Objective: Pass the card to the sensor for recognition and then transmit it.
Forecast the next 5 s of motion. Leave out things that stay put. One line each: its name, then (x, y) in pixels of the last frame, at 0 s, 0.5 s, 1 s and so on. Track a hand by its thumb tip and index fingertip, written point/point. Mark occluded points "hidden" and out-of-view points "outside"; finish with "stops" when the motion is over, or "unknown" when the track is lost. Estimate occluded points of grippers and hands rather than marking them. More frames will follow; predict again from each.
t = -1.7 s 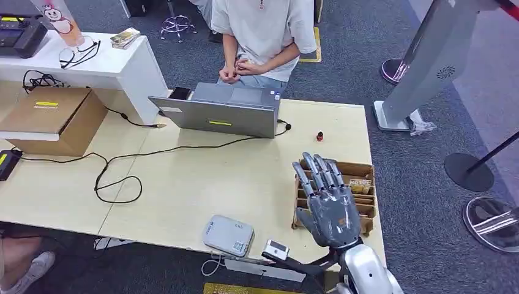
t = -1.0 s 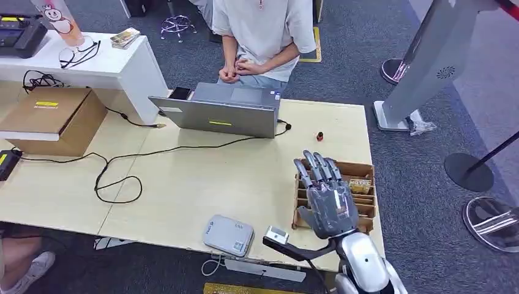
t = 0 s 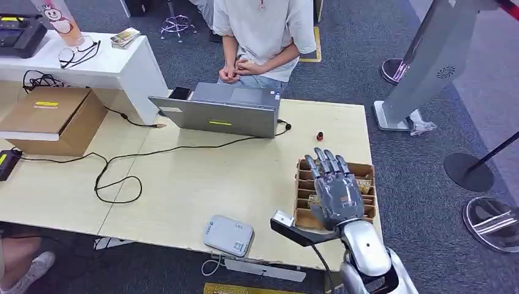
grey robot hand: (312, 206)/(307, 156) (315, 203)/(310, 154) (317, 197)/(313, 155) (319, 195)/(314, 156) (319, 194)/(315, 160) (319, 195)/(315, 162) (319, 194)/(315, 162) (321, 193)/(319, 166) (322, 192)/(320, 169) (323, 190)/(321, 173) (324, 187)/(323, 175)

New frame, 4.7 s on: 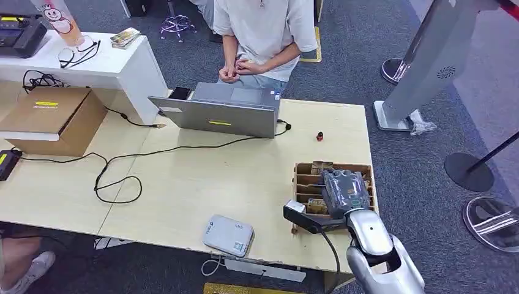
yellow printed card: hidden hidden hidden (323, 185) (322, 182) (322, 179) (321, 177) (316, 172) (312, 161) (304, 140) (293, 127)
yellow printed card: hidden hidden hidden hidden hidden (290, 74) (294, 81) (297, 87) (296, 99) (291, 111) (285, 120)
grey robot hand: (324, 188)/(323, 175) (325, 187)/(324, 175) (327, 185)/(325, 175) (328, 183)/(326, 174) (329, 179)/(327, 171) (331, 175)/(327, 169) (332, 171)/(327, 166) (329, 167)/(322, 162) (329, 156)/(320, 150) (321, 136)/(312, 129) (310, 124)/(302, 116)
human hand on the left: (232, 75)/(237, 77) (230, 64)/(234, 67) (229, 53)/(231, 57) (226, 34)/(224, 36) (221, 2)/(209, 0) (219, 70)/(220, 74) (221, 73)/(221, 77) (228, 76)/(226, 81) (235, 79)/(232, 83) stops
human hand on the right: (238, 62)/(236, 69) (240, 61)/(237, 69) (241, 60)/(238, 68) (242, 61)/(239, 68) (242, 62)/(240, 69) (294, 73)/(291, 81) (311, 71)/(306, 92) (321, 68)/(308, 99) (321, 74)/(306, 112) (317, 81)/(300, 125) (309, 95)/(293, 135)

